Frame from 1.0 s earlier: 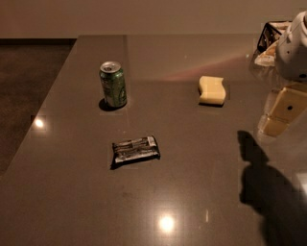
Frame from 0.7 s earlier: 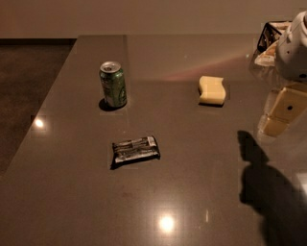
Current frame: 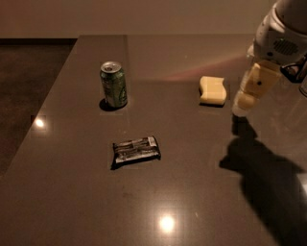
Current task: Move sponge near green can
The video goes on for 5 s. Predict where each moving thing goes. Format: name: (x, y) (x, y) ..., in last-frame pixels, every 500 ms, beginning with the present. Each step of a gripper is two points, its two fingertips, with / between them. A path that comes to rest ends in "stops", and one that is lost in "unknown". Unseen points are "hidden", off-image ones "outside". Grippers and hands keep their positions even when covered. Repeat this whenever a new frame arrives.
yellow sponge: (212, 90) (212, 90) (212, 90) (212, 90) (212, 90) (208, 89) (197, 86) (174, 83) (154, 85) (146, 88) (144, 89)
robot gripper with tan fingers: (239, 113)/(236, 106) (224, 106)/(228, 100) (210, 99)/(220, 94) (199, 95)/(214, 90) (194, 99)/(215, 92) (197, 97)/(210, 90) (192, 93)/(202, 86) (170, 91)/(179, 84) (153, 93)/(161, 85) (145, 96)/(152, 88) (143, 97)/(150, 90)

